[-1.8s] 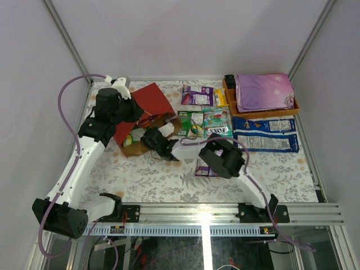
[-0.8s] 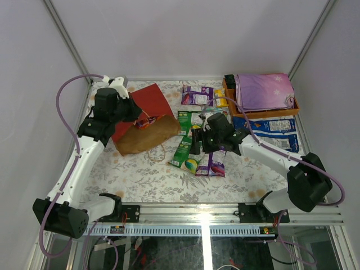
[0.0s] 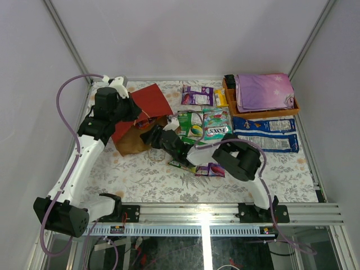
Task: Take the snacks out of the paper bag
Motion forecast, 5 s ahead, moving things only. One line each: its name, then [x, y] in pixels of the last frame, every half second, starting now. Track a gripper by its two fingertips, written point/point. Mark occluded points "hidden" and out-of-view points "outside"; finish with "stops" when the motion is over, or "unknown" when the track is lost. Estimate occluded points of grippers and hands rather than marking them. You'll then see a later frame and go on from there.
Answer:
purple Fox's berries packet: [143, 123] [143, 123] [143, 122] [144, 122] [147, 127] [165, 141] [193, 157] [202, 169] [203, 172] stops
robot's right gripper: [141, 134]/[149, 137] [142, 125]/[147, 130] [147, 116]/[150, 121] [145, 114]/[145, 114] [153, 129]/[153, 129] [165, 146]/[165, 146] [203, 156]/[203, 156] [211, 165]/[223, 165] [175, 143]/[186, 143] [146, 124]/[151, 129] [149, 117]/[152, 124]

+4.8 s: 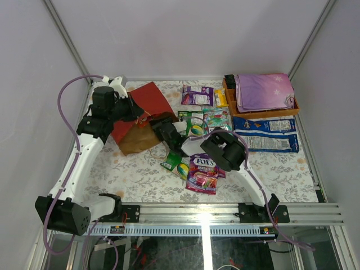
red paper bag: [143, 118] [139, 118] [135, 118] [134, 122] [133, 125] [130, 125] [128, 124] [127, 123] [136, 121] [137, 120] [132, 122]
orange Fox's fruits packet: [143, 118] [141, 119] [139, 120] [147, 126] [172, 131] [218, 134] [238, 144] [239, 161] stops
robot's left gripper: [144, 110]/[144, 110] [144, 111]/[144, 111] [145, 111]/[145, 111] [143, 110]/[143, 110] [137, 109]/[137, 109] [131, 108]/[131, 108] [132, 108]/[132, 108] [130, 104]/[130, 104] [122, 83]/[122, 83] [119, 80]/[119, 80] [118, 81]/[118, 81]
robot's right gripper: [151, 121]/[154, 128] [144, 110]/[146, 117] [148, 105]/[148, 105] [147, 113]/[147, 113] [151, 120]/[151, 120] [207, 114]/[207, 114] [234, 143]/[234, 143] [234, 127]/[249, 134] [170, 125]/[183, 126] [164, 127]/[171, 128] [157, 122]/[162, 122]

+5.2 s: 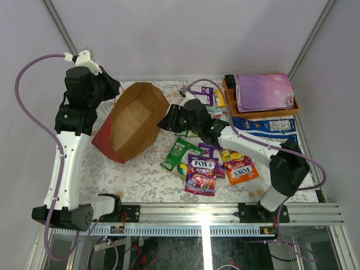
robot's left gripper: [117, 82]/[117, 82] [116, 83]/[116, 83] [116, 83]/[116, 83] [115, 83]/[115, 83] [115, 83]/[115, 83] [115, 83]/[115, 83] [114, 83]/[114, 83] [114, 83]/[114, 83] [113, 83]/[113, 83] [112, 88]/[112, 88] [101, 89]/[101, 88]
robot's right gripper: [158, 124]/[162, 125] [161, 131]/[165, 132] [163, 138]/[171, 139] [163, 140]/[173, 141] [177, 132]/[188, 134] [180, 130]/[191, 132] [174, 130]/[184, 133] [172, 124]/[180, 127] [174, 129]/[177, 130] [174, 125]/[174, 125] [151, 108]/[151, 108]

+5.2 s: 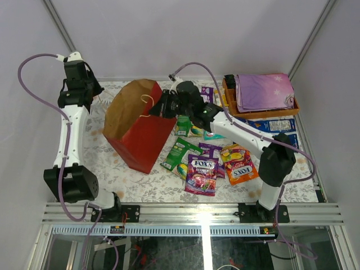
red paper bag: [139, 125] [118, 112] [113, 109] [114, 109] [114, 109] [114, 109] [113, 108] [113, 103] [113, 94] [113, 91] [112, 90]
robot's left gripper: [96, 86]/[97, 86] [91, 71]/[91, 71] [82, 74]/[98, 67] [74, 90]/[95, 78] [105, 144]/[122, 135] [114, 150]/[130, 140] [108, 138]/[124, 128] [104, 124]/[120, 112] [104, 109]/[120, 98] [142, 118]/[163, 117] [163, 123]/[180, 123]
robot's right gripper: [149, 112]/[149, 112] [137, 95]/[137, 95] [134, 97]/[143, 100] [150, 93]/[164, 94] [179, 108]/[192, 107] [181, 111]/[193, 109] [180, 112]/[192, 111] [178, 111]/[190, 110] [178, 110]/[189, 109] [181, 113]/[191, 112] [198, 113]/[208, 110]

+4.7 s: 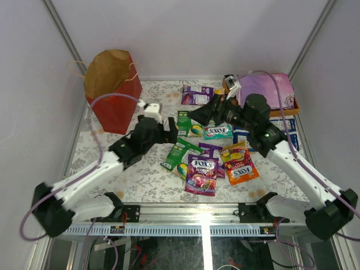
red paper bag: [113, 91] [111, 89] [101, 88] [100, 88] [104, 89] [104, 89] [99, 90] [95, 91] [90, 91] [85, 91] [82, 91]
robot's left gripper: [158, 129]/[177, 130] [152, 112]/[168, 110] [140, 101]/[154, 96] [133, 94]/[147, 89] [136, 99]/[151, 96] [128, 99]/[143, 98] [119, 100]/[133, 99] [118, 107]/[133, 109] [115, 109]/[130, 112] [101, 113]/[116, 115] [109, 104]/[123, 107]
robot's right gripper: [188, 113]/[198, 112] [198, 116]/[208, 113] [197, 117]/[207, 114] [195, 117]/[205, 115] [193, 118]/[202, 117] [192, 119]/[199, 119] [192, 120]/[198, 120] [192, 122]/[197, 122] [197, 125]/[200, 122] [196, 125]/[200, 123] [193, 125]/[198, 124]

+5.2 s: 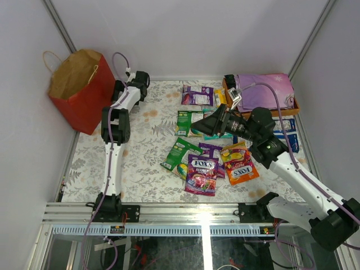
green snack packet: [181, 158] [181, 158] [181, 158] [181, 158] [181, 158] [181, 158] [181, 158] [177, 158] [163, 152] [153, 146] [150, 139]
robot's left gripper: [108, 101]/[122, 103] [107, 95]/[121, 96] [104, 91]/[119, 91] [124, 83]/[142, 80] [157, 132]/[171, 131] [163, 152]/[171, 151] [169, 153]/[171, 153] [165, 152]/[165, 152] [150, 150]/[150, 150] [140, 142]/[140, 142] [137, 136]/[137, 136]
robot's right gripper: [191, 124]/[196, 124] [187, 123]/[193, 125] [184, 124]/[192, 127] [192, 129]/[204, 130] [202, 150]/[215, 151] stops

